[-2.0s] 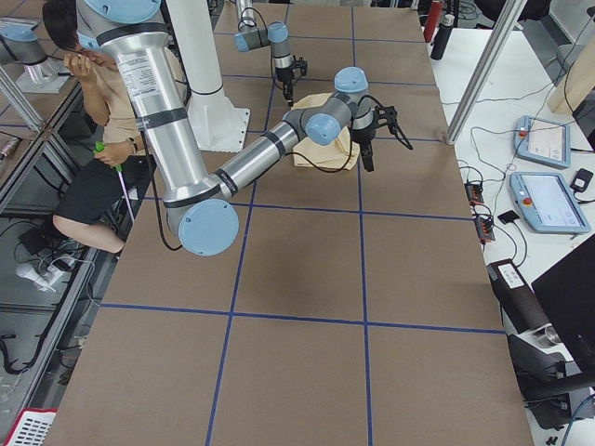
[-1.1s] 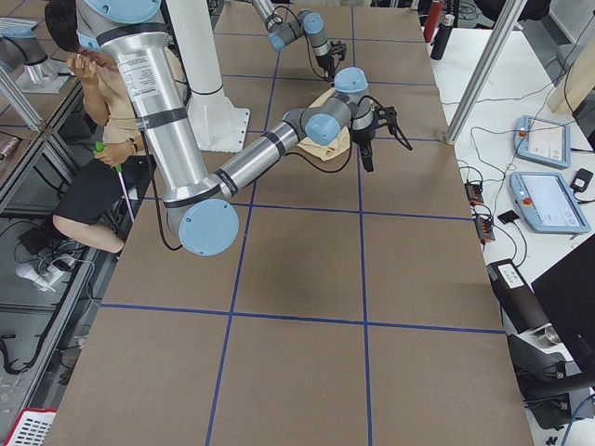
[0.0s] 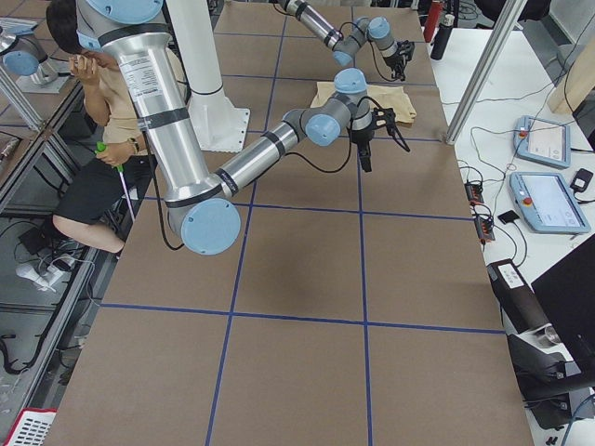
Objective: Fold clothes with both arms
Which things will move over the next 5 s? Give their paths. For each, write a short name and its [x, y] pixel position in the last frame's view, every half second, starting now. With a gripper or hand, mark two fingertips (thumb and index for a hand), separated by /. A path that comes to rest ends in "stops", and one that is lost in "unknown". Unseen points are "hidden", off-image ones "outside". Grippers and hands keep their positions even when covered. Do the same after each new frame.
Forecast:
pale yellow shirt: [363, 105] [363, 105] [363, 105] [363, 105] [363, 105] [363, 105] [363, 105] [363, 105] [362, 105] [360, 108] [346, 120]
hand on the left: [94, 61]/[84, 56] [95, 61]/[85, 56] [91, 97]/[85, 99] [95, 117]/[91, 121] [101, 132]/[99, 138] [107, 148]/[106, 155] stops
robot's left gripper: [403, 80]/[403, 81] [403, 64]/[398, 74] [399, 57]/[392, 71] [396, 55]/[389, 69] stops
robot's right gripper: [366, 150]/[368, 170] [361, 125]/[358, 144] [354, 107]/[347, 122] [344, 110]/[339, 119] [339, 116]/[336, 122] [338, 118]/[334, 124] [337, 119]/[334, 125] [337, 121]/[336, 123] [338, 120]/[338, 120] [335, 128]/[335, 128] [320, 145]/[319, 145]

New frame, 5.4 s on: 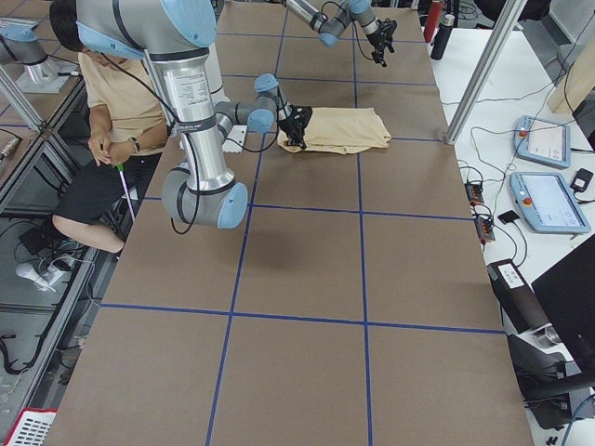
robot's left gripper: [392, 54]/[385, 67] [392, 54]/[385, 67] [390, 55]/[383, 68] [388, 55]/[381, 68] [388, 55]/[381, 68] [388, 55]/[381, 68] [388, 55]/[381, 68] [385, 57]/[378, 68] [358, 63]/[353, 70] [316, 86]/[314, 90] [297, 100]/[297, 103]
robot's right gripper: [305, 148]/[305, 148] [301, 146]/[300, 148] [315, 132]/[313, 145] [315, 131]/[315, 141] [313, 138]/[313, 140] [313, 138]/[313, 138] [309, 153]/[309, 154] [313, 149]/[312, 155] [313, 132]/[312, 150] [308, 132]/[308, 151] [308, 132]/[307, 150]

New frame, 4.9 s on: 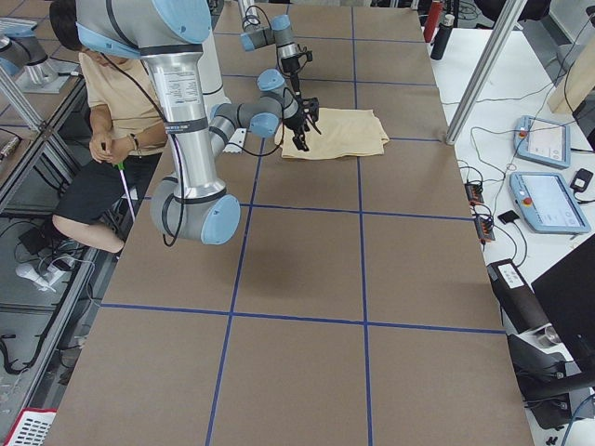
hand on the left: [110, 150]/[108, 158] [110, 150]/[108, 158] [110, 150]/[109, 159] [110, 151]/[109, 159] [110, 151]/[108, 159] [109, 151]/[107, 159] [109, 151]/[107, 158] [108, 150]/[107, 158] [108, 149]/[106, 157] [105, 148]/[103, 157] [98, 148]/[97, 157]
robot's left gripper: [300, 97]/[300, 101] [289, 106]/[289, 109] [286, 109]/[285, 112] stops
robot's right gripper: [308, 132]/[307, 150] [308, 132]/[307, 151] [308, 132]/[307, 151] [308, 132]/[307, 151] [308, 132]/[307, 150] [307, 132]/[304, 150] [294, 130]/[285, 145] [290, 133]/[280, 145] [288, 136]/[278, 147] [287, 135]/[278, 144] [286, 138]/[282, 142]

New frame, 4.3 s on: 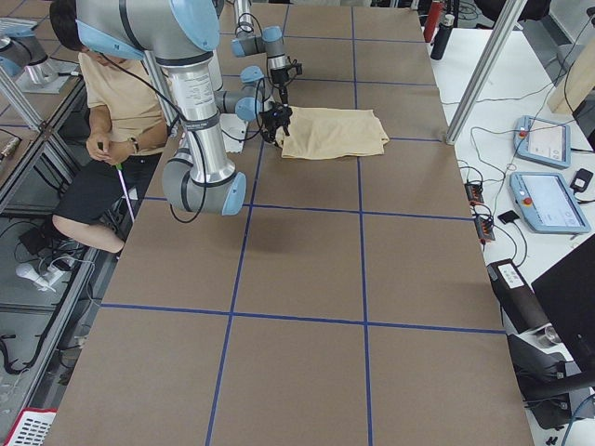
pale yellow shirt: [332, 134] [333, 133] [333, 132] [332, 131] [327, 130] [322, 130] [319, 130] [324, 131] [328, 132] stops
hand on the left: [107, 149]/[105, 157] [100, 148]/[99, 157] [93, 147]/[93, 157] [89, 146]/[89, 156] [92, 144]/[93, 153] [95, 142]/[96, 149] [100, 137]/[101, 144] [106, 127]/[108, 133] [113, 116]/[115, 122] [118, 108]/[121, 114] [120, 106]/[123, 112]
hand on the right: [104, 147]/[99, 155] [99, 146]/[94, 155] [94, 145]/[89, 154] [92, 143]/[87, 152] [98, 138]/[92, 146] [104, 132]/[97, 140] [108, 123]/[100, 131] [106, 107]/[97, 113] [104, 90]/[95, 96] [102, 79]/[93, 85] [101, 79]/[92, 85]
robot's left gripper: [287, 113]/[287, 113] [287, 113]/[287, 113] [287, 112]/[287, 112] [282, 101]/[282, 101] [272, 81]/[272, 82] [284, 86]/[284, 86] [325, 88]/[325, 89] [344, 96]/[344, 96] [352, 96]/[352, 100] [358, 81]/[354, 91] [351, 65]/[346, 75]
robot's right gripper: [287, 136]/[277, 146] [286, 137]/[280, 143] [288, 138]/[287, 138] [285, 121]/[285, 121] [265, 105]/[264, 106] [288, 109]/[287, 110] [323, 111]/[323, 112] [339, 115]/[339, 116] [356, 123]/[355, 126] [364, 111]/[357, 126] [363, 117]/[358, 134]

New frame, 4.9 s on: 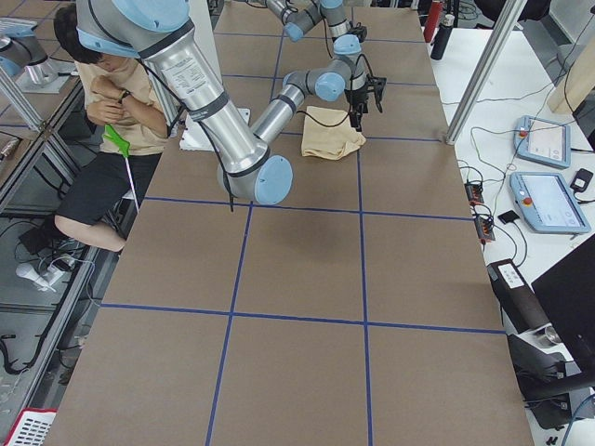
hand on the left: [120, 106]/[123, 112] [120, 106]/[123, 112] [120, 105]/[123, 112] [120, 107]/[124, 114] [120, 110]/[125, 118] [120, 113]/[125, 121] [121, 113]/[127, 122] [119, 112]/[125, 121] [114, 111]/[120, 118] [110, 109]/[116, 116] [109, 116]/[114, 125]
hand on the right: [101, 79]/[92, 85] [100, 79]/[92, 85] [99, 79]/[91, 85] [100, 88]/[92, 94] [102, 106]/[95, 112] [105, 123]/[97, 129] [104, 129]/[96, 137] [104, 126]/[95, 132] [105, 113]/[96, 118] [105, 99]/[96, 104] [108, 105]/[100, 110]
robot's left gripper: [353, 71]/[349, 80] [350, 36]/[342, 47] outside/[344, 4] outside outside outside stops
robot's right gripper: [365, 114]/[359, 131] [357, 142]/[357, 161] [342, 210]/[347, 235] [294, 267]/[295, 300] [289, 277]/[286, 310] [289, 274]/[288, 305] stops

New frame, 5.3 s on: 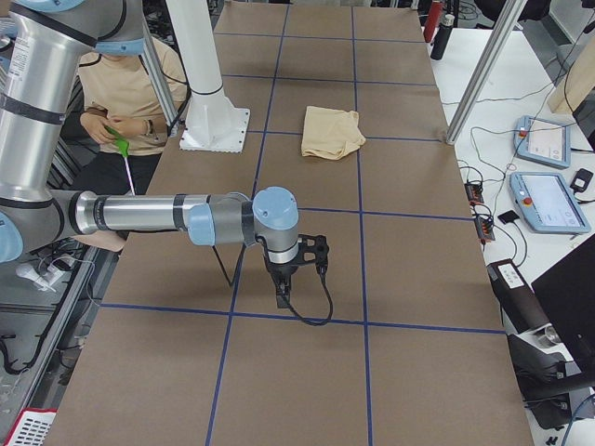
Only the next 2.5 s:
hand on the left: [111, 125]/[115, 138] [109, 125]/[109, 137] [107, 124]/[103, 137] [108, 130]/[103, 142] [110, 138]/[105, 148] [112, 146]/[106, 154]
hand on the right: [112, 119]/[104, 125] [110, 135]/[103, 143] [108, 151]/[102, 160] [108, 154]/[105, 165] [109, 154]/[109, 169] [110, 155]/[112, 172]

